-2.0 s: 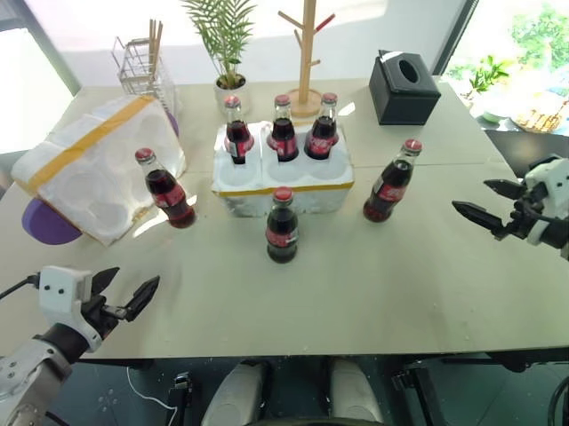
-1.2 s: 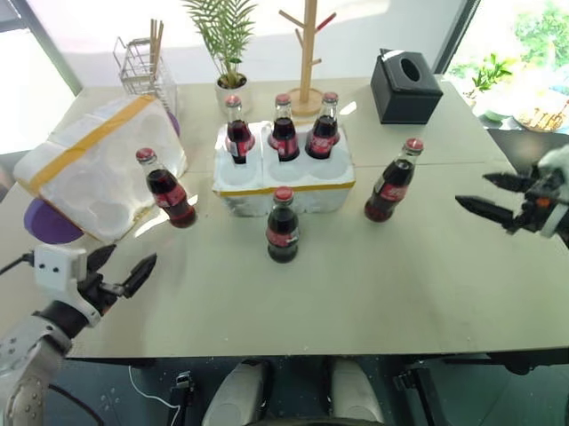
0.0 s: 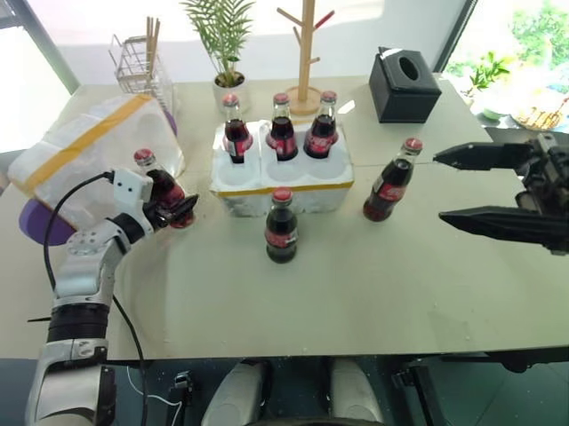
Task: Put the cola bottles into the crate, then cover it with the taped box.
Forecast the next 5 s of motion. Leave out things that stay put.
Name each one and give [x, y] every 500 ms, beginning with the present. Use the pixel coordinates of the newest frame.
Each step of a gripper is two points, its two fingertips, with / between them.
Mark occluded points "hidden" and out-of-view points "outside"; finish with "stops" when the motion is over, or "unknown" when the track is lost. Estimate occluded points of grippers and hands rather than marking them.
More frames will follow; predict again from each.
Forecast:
glass cola bottle: [165, 192] [158, 178] [196, 138] [244, 129] [242, 144] [241, 158] [230, 162] [233, 161] [234, 161] [226, 161] [224, 162]
glass cola bottle: [283, 229] [286, 227] [289, 226] [291, 225] [288, 226] [285, 226] [279, 226] [281, 226] [281, 225] [304, 175] [276, 122]
glass cola bottle: [391, 185] [397, 184] [400, 184] [402, 184] [399, 183] [395, 181] [388, 181] [391, 180] [390, 180] [382, 178] [380, 178]
white foam box with yellow tape and purple handles: [98, 168] [104, 162] [108, 160] [109, 159] [105, 161] [100, 163] [91, 168] [95, 166] [95, 165] [86, 169] [85, 170]
left gripper: [164, 184]/[197, 195] [162, 176]/[196, 190] [201, 139]/[232, 153] [245, 128]/[271, 144] [244, 146]/[268, 162] [237, 142]/[266, 165] [179, 119]/[202, 154] [207, 198]/[221, 240] [216, 209]/[229, 252] [219, 200]/[233, 241] [226, 192]/[241, 233]
right gripper: [432, 159]/[438, 215] [420, 164]/[422, 218] [404, 175]/[403, 224] [391, 185]/[384, 227] [395, 186]/[384, 225] [377, 187]/[363, 223] [349, 197]/[336, 233] [302, 207]/[292, 241] [275, 214]/[259, 243] [293, 176]/[269, 193] [269, 122]/[248, 135]

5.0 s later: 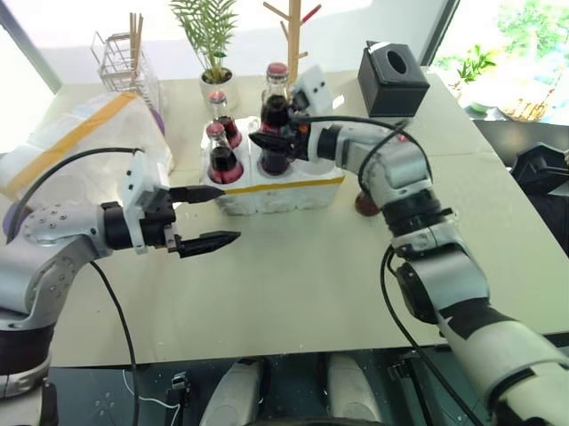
glass cola bottle: [276, 122] [269, 151] [272, 156] stops
glass cola bottle: [380, 178] [373, 178] [377, 178] [382, 178] [383, 178] [385, 162] [384, 118] [382, 75] [339, 120] [320, 154] [318, 154]
left gripper: [226, 192]/[241, 233] [226, 182]/[242, 223] [250, 178]/[265, 220] [276, 178]/[286, 221] [285, 182]/[293, 224] [284, 180]/[293, 222] [282, 172]/[291, 215] [279, 165]/[290, 207] [240, 161]/[255, 202] [193, 155]/[213, 195] [32, 224]/[61, 251]
right gripper: [269, 122]/[248, 135] [260, 139]/[238, 169] [305, 133]/[280, 161] [392, 203]/[366, 229] [425, 187]/[389, 200] [405, 156]/[370, 170] [389, 111]/[357, 123] [373, 65]/[343, 76] [347, 106]/[316, 124] [343, 133]/[312, 157] [370, 116]/[360, 160]

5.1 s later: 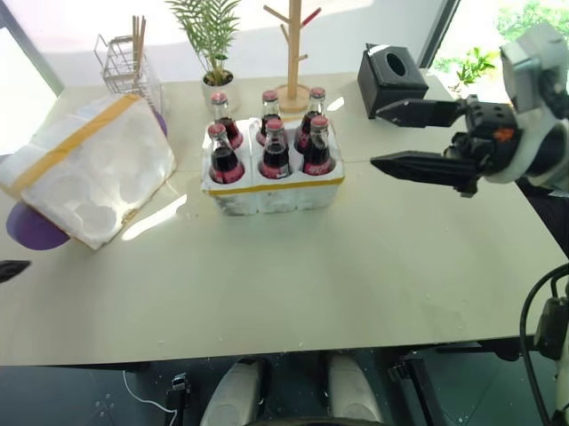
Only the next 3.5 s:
white foam box with yellow tape and purple handles: [86, 170] [79, 174] [91, 167] [106, 158] [168, 108] [253, 67] [261, 102] [263, 130]
left gripper: [0, 238]/[31, 263] [9, 223]/[34, 239] [37, 215]/[55, 229] [60, 205]/[69, 217] [107, 135]/[117, 148] [166, 61]/[176, 77] [170, 106]/[179, 134] [164, 150]/[172, 192]
right gripper: [375, 113]/[370, 161] [385, 122]/[380, 170] [397, 121]/[391, 172] [401, 130]/[393, 178] [409, 131]/[399, 176] [417, 136]/[405, 176] [415, 136]/[401, 175] [413, 136]/[397, 174]

